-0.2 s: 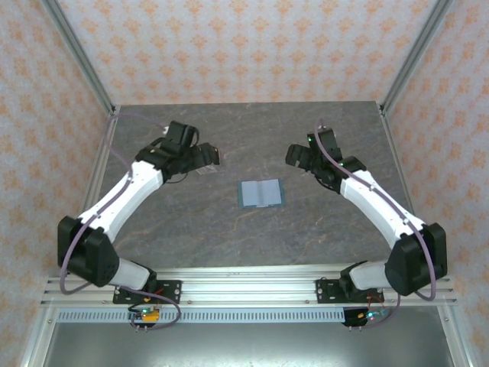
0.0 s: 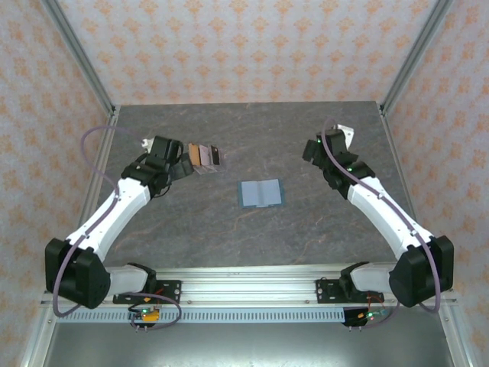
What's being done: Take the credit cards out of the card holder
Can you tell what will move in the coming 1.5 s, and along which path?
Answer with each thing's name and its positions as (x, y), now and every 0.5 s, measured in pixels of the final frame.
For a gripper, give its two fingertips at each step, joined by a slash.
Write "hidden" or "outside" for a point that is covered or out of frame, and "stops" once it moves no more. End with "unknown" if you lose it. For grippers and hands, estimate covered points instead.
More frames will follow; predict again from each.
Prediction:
robot's left gripper: (155, 173)/(183, 163) (129, 185)/(157, 176) (136, 178)/(164, 172) (148, 175)/(174, 173)
robot's right gripper: (314, 147)/(342, 156) (345, 167)/(371, 178) (332, 167)/(359, 173) (329, 168)/(355, 174)

